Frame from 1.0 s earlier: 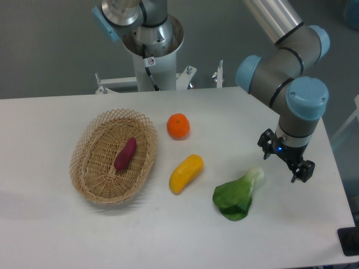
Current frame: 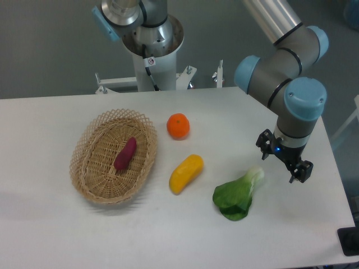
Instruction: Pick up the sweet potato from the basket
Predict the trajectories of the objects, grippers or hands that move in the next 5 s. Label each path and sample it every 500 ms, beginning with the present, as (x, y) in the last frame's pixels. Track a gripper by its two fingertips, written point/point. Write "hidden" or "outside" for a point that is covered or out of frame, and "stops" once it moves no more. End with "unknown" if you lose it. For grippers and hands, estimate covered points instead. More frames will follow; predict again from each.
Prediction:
purple sweet potato: (126, 154) (126, 154) (126, 154) (126, 154) (126, 154) (126, 154) (126, 154) (126, 154) (126, 154) (131, 155) (153, 157)
gripper: (293, 179)/(267, 158) (278, 183)/(254, 160) (255, 193)/(230, 172) (231, 192)/(204, 174) (175, 177)/(153, 158) (143, 165)/(123, 145) (133, 166)/(112, 147) (132, 169)/(111, 150) (123, 163)/(120, 160) (125, 163)/(125, 163) (151, 163)/(150, 163)

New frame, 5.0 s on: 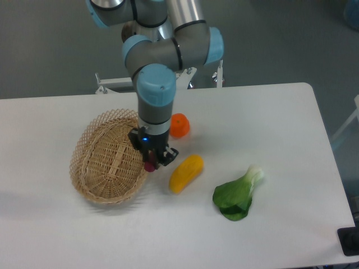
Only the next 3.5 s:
purple sweet potato: (153, 157) (185, 162) (217, 169) (257, 176) (293, 172) (296, 171) (299, 169) (300, 169)
gripper: (151, 163)/(150, 163) (185, 167)/(184, 167) (216, 174)/(215, 174) (255, 182)/(253, 181) (294, 177)/(292, 176) (299, 175)/(297, 174) stops

